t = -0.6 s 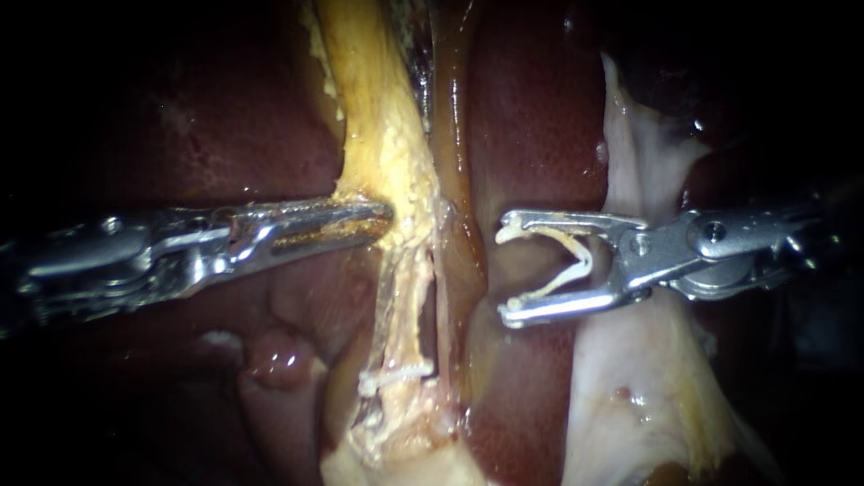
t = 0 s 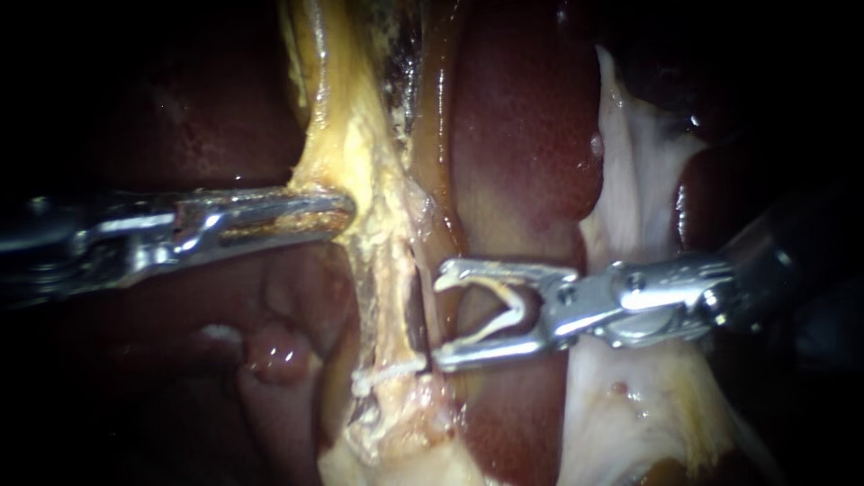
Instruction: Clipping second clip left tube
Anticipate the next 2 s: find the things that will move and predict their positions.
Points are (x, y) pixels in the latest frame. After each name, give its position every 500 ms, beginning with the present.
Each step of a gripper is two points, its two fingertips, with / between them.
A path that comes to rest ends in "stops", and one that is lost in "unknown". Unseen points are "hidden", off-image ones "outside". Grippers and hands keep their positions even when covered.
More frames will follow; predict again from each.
white surgical clip: (482, 312) (432, 350) (404, 364) (376, 378) (359, 386)
right gripper: (441, 267)/(436, 362) (400, 313)/(391, 392) (367, 330)/(365, 407) (334, 347)/(339, 422) (315, 358)/(323, 431)

